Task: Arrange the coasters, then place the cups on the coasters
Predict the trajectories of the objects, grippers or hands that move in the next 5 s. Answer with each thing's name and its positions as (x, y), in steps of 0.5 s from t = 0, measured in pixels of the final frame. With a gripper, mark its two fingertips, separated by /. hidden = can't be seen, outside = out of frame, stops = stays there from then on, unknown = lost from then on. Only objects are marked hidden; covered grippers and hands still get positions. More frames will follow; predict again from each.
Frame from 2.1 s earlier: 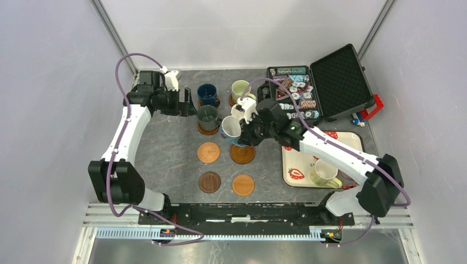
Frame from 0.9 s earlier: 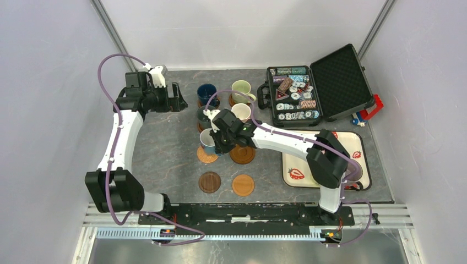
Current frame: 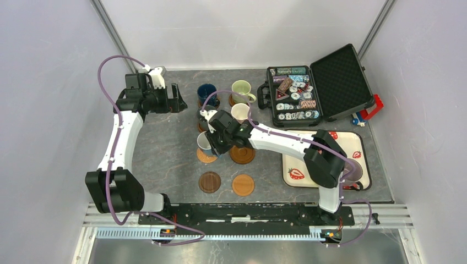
salmon pink mug: hidden hidden hidden (332, 153) (332, 153) (332, 153) (331, 153) (331, 153) (328, 149) (326, 142) (326, 139)
robot's left gripper: (169, 106)/(186, 106) (169, 106)/(186, 105) (170, 105)/(187, 105) (167, 97)/(184, 99) (177, 100)/(193, 103) (181, 102)/(197, 105) stops
robot's right gripper: (213, 151)/(218, 148) (210, 155)/(221, 146) (219, 136)/(234, 122) (283, 107)/(297, 93) (349, 140)/(364, 127) (341, 160)/(352, 146) (337, 162)/(347, 149) (336, 161)/(345, 149) (334, 158)/(343, 146) (332, 151)/(340, 141) (344, 142)/(354, 132)

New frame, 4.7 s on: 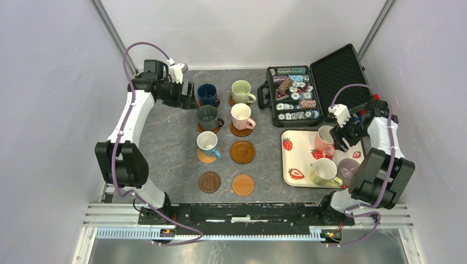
salmon pink mug: (325, 139) (326, 139) (326, 139) (325, 133) (324, 122) (283, 139) (241, 155) (217, 167) (210, 173) (204, 177) (205, 177)
robot's left gripper: (182, 104)/(198, 107) (181, 104)/(197, 107) (181, 104)/(198, 107) (181, 104)/(197, 107) (181, 103)/(197, 106) (177, 102)/(195, 106) (169, 112)/(187, 114) (171, 114)/(189, 116) (168, 108)/(186, 109) (168, 106)/(186, 105) (167, 105)/(184, 103)
robot's right gripper: (334, 147)/(343, 136) (345, 143)/(355, 134) (327, 154)/(337, 146) (332, 148)/(335, 146) (333, 133)/(334, 132) (287, 117)/(288, 116) (250, 159)/(251, 157) (228, 175)/(229, 173) (216, 181)/(217, 179) (217, 187)/(218, 185) (217, 187)/(218, 185)

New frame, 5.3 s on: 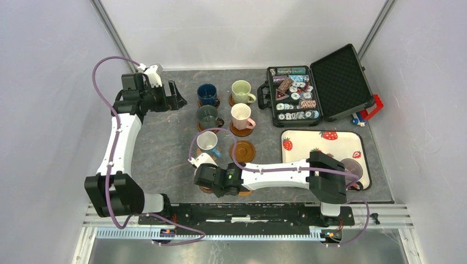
purple mug with dark handle: (350, 170) (350, 170) (350, 170) (350, 170) (350, 170) (350, 170) (350, 170) (349, 169) (346, 165) (355, 148) (325, 109)
robot's left gripper: (168, 104)/(186, 102) (170, 105)/(187, 103) (172, 106)/(188, 103) (170, 112)/(187, 111) stops
robot's right gripper: (217, 188)/(219, 186) (213, 194)/(221, 185) (211, 198)/(224, 180) (229, 167)/(237, 146) (296, 114)/(310, 99) (363, 146)/(381, 135) (351, 179)/(368, 166) (347, 189)/(362, 177) (352, 183)/(359, 178) (364, 165)/(366, 164) (338, 123)/(340, 122)

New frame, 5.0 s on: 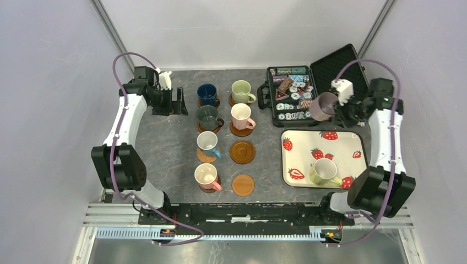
purple mug with dark handle: (323, 106) (295, 121) (268, 136) (246, 148) stops
robot's right gripper: (333, 121)/(335, 120) (280, 133)/(282, 131) (262, 158)/(264, 156) (257, 157)/(259, 155) (255, 158)/(256, 156) (251, 160)/(258, 153) (270, 131)/(282, 116) (332, 135)/(347, 125) (347, 171)/(360, 159) (351, 193)/(360, 176) (347, 187)/(353, 171)

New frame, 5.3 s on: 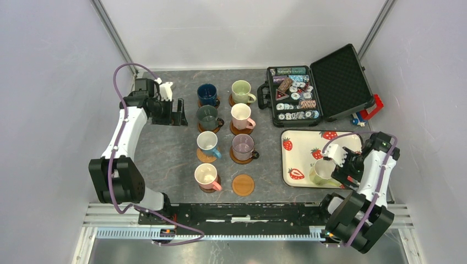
yellow-green mug: (324, 172) (319, 169) (315, 165) (313, 162) (313, 161) (312, 159) (311, 145) (295, 120) (261, 140) (251, 158) (242, 175)
robot's right gripper: (344, 186)/(350, 169) (337, 186)/(342, 170) (330, 185)/(335, 170) (329, 182)/(336, 165) (323, 179)/(330, 164) (320, 169)/(325, 159) (325, 155)/(326, 153) (303, 131)/(305, 129) (271, 150)/(272, 148) (253, 177)/(254, 174) (255, 181)/(256, 179)

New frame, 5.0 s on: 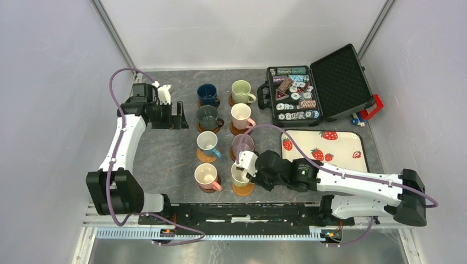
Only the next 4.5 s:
robot's right gripper: (255, 181)/(256, 179) (257, 184)/(258, 182) (257, 185)/(258, 183) (256, 185)/(257, 182) (257, 188)/(258, 185) (257, 187)/(258, 185) (255, 189)/(257, 183) (256, 191)/(259, 183) (255, 198)/(257, 189) (254, 202)/(256, 187)

